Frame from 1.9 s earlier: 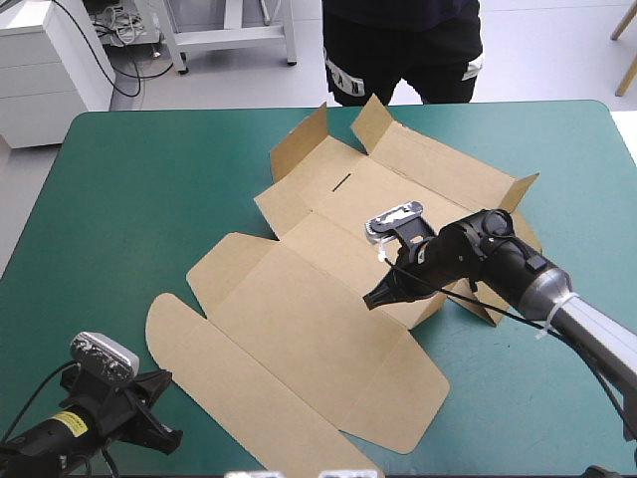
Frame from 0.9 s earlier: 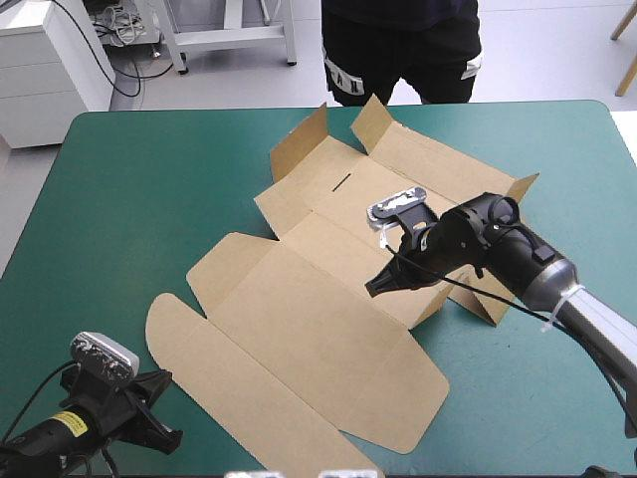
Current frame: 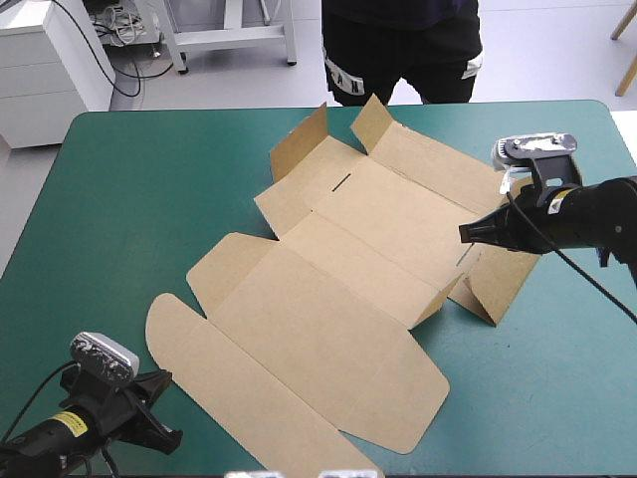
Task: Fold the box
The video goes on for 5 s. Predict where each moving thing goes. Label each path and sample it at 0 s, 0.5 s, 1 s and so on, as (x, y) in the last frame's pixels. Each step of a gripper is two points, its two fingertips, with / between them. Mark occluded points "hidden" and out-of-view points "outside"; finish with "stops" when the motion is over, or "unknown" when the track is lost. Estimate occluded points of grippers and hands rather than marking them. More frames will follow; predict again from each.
right gripper: (484, 230)/(485, 226) (487, 235)/(488, 231) (488, 246)/(484, 218) (481, 245)/(481, 206) (449, 251)/(479, 246) (429, 263)/(474, 280) (424, 275)/(467, 294) (418, 286)/(460, 308) (426, 292)/(454, 306) (435, 299)/(447, 304) (436, 279)/(443, 280)

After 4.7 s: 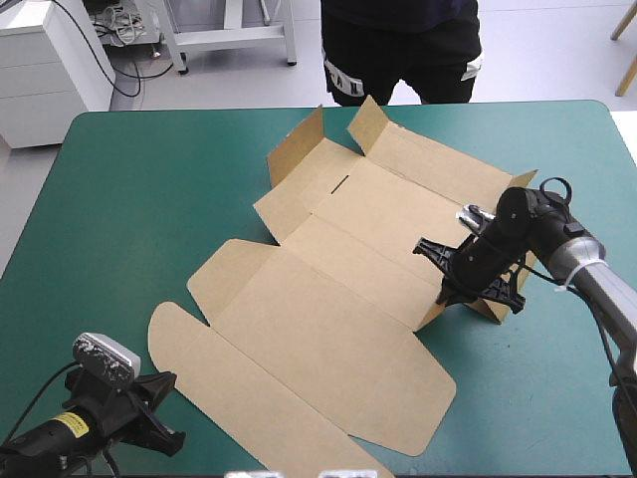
brown cardboard box: (345, 283) (350, 276) (355, 269) (367, 306) (324, 320) (288, 333) (277, 338) stops
right gripper: (438, 302)/(445, 304) (435, 265)/(441, 265) (433, 228)/(437, 227) (410, 213)/(413, 210) (352, 219)/(354, 215) (313, 231)/(314, 226) (293, 235)/(294, 230) (290, 234)/(290, 229) (289, 244)/(291, 212) (321, 199)/(330, 170) (436, 169)/(440, 160)

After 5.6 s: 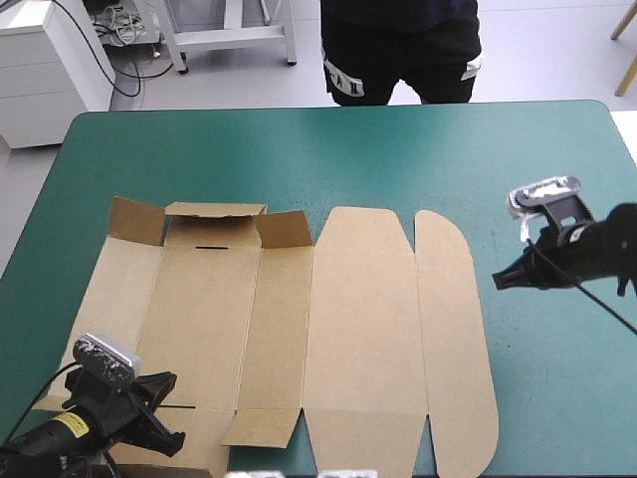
left gripper: (172, 372)/(176, 377) (173, 368)/(177, 373) (138, 316)/(141, 321) (102, 265)/(104, 270) (79, 272)/(81, 277) (56, 279)/(58, 284) (44, 282)/(48, 293) (50, 278)/(60, 305) (71, 296)/(74, 320) (95, 320)/(88, 335) (116, 339)/(101, 346)
right gripper: (525, 265)/(526, 261) (524, 307)/(525, 303) stops

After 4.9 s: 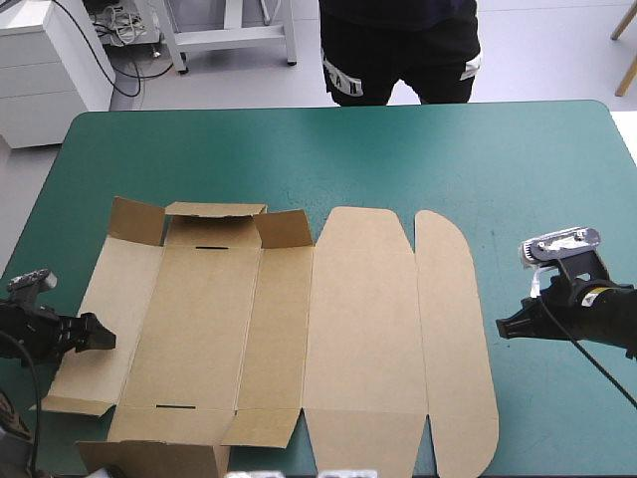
brown cardboard box: (276, 339) (278, 339) (281, 338) (283, 338) (282, 337) (303, 327) (329, 315) (340, 313) (335, 317) (355, 323) (354, 326)
left gripper: (114, 341)/(99, 348) (125, 331)/(108, 340) (133, 339)/(116, 347) (128, 339)/(123, 343) (126, 336)/(123, 341) (158, 290)/(155, 292) (196, 237)/(193, 235) (243, 205)/(240, 201) (290, 186)/(288, 181) (319, 195)/(319, 190) (320, 198)/(320, 193)

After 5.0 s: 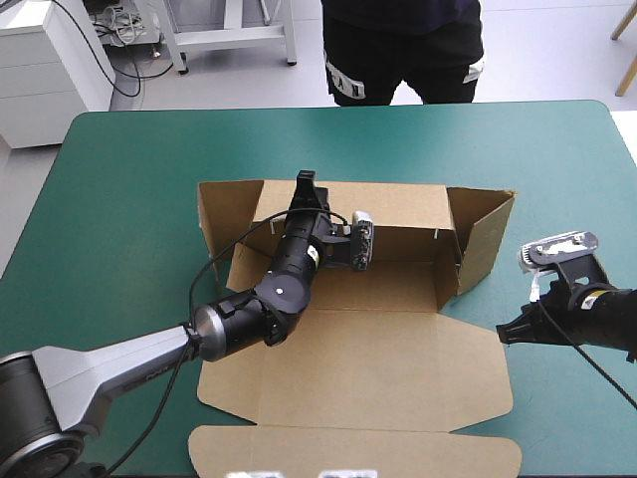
right gripper: (522, 310)/(523, 306) (511, 318)/(518, 301) (506, 342)/(499, 300) (503, 319)/(498, 278) (492, 251)/(494, 214) (470, 172)/(478, 140) (473, 197)/(475, 168) (474, 225)/(471, 198) (469, 262)/(466, 232) (461, 284)/(454, 258) (457, 300)/(444, 276)

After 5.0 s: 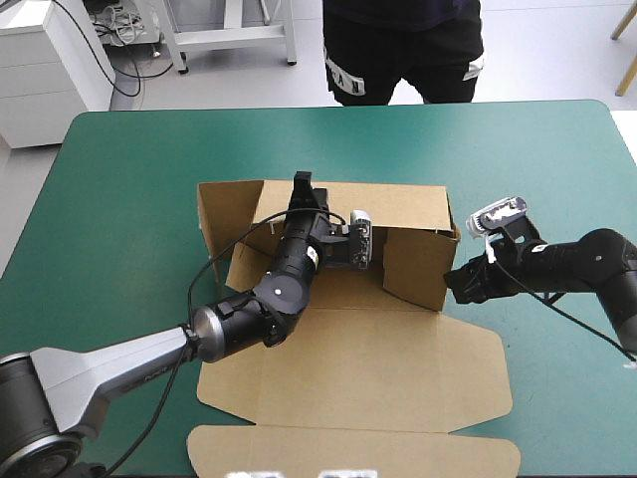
brown cardboard box: (344, 332) (343, 332) (342, 332) (343, 332) (347, 333) (360, 332) (372, 329) (372, 329) (372, 320) stops
left gripper: (320, 198)/(320, 193) (319, 198)/(319, 193) (317, 198)/(317, 193) (317, 198)/(317, 193) (321, 201)/(321, 191) (340, 217)/(340, 192) (333, 229)/(333, 204) (225, 191)/(205, 169) (138, 170)/(110, 161) (112, 171)/(84, 168) (114, 179)/(87, 175)
right gripper: (458, 300)/(445, 276) (437, 294)/(426, 270) (423, 284)/(417, 257) (425, 278)/(423, 252) (429, 270)/(434, 244) (435, 257)/(444, 245) (449, 243)/(455, 239) (447, 235)/(453, 232) (437, 218)/(443, 216) (434, 196)/(446, 193) (438, 175)/(461, 169)

